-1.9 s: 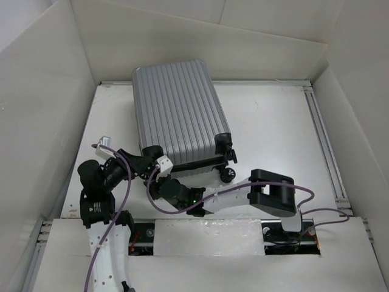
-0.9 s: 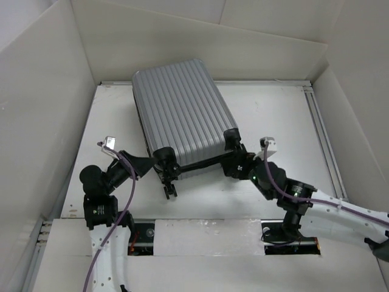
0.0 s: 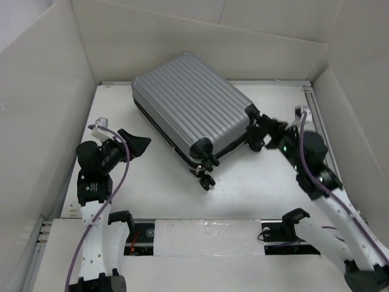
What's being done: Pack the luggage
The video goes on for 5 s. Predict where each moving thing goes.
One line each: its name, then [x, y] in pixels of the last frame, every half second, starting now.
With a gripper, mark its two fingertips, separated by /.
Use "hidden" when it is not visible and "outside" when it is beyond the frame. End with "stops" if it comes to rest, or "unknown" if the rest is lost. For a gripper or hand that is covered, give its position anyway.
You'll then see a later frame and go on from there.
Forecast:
silver ribbed suitcase: [193, 113] [193, 113] [195, 116] [195, 119] [194, 118] [194, 115] [194, 105] [194, 102] stops
robot's left gripper: [137, 143]/[149, 138] [138, 142]/[150, 138] [142, 146]/[151, 144] [119, 86]/[133, 90] [163, 56]/[178, 49] [144, 134]/[156, 136] [163, 124]/[176, 122] [183, 148]/[195, 148] [193, 173]/[203, 175] [202, 158]/[211, 159] [204, 155]/[210, 156]
robot's right gripper: [248, 126]/[265, 126] [200, 175]/[213, 163] [197, 164]/[205, 158] [202, 171]/[209, 166] [201, 171]/[208, 166] [199, 165]/[206, 160] [207, 149]/[214, 145] [208, 146]/[214, 142] [207, 146]/[214, 143] [204, 147]/[211, 143] [204, 146]/[211, 142]

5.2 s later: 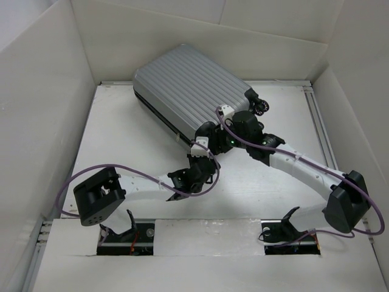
silver ribbed suitcase: [194, 101] [194, 101] [195, 103] [194, 103] [195, 107] [195, 107] [197, 105] [199, 104] [199, 105] [200, 111] [200, 116]
robot's left gripper: [204, 154]/[207, 154] [203, 153]/[205, 153] [185, 150]/[187, 150] [180, 148]/[182, 148] [131, 139]/[132, 138] [179, 157]/[190, 157] [191, 144]/[199, 146] [197, 145]/[199, 146] [169, 140]/[171, 140] [158, 141]/[173, 137] [146, 149]/[163, 146]
robot's right gripper: [204, 146]/[211, 142] [204, 147]/[211, 143] [210, 150]/[216, 146] [212, 153]/[218, 149] [220, 157]/[226, 153] [219, 158]/[225, 154] [220, 154]/[227, 150] [220, 153]/[226, 149] [222, 154]/[229, 150] [222, 158]/[228, 154] [213, 174]/[229, 163]

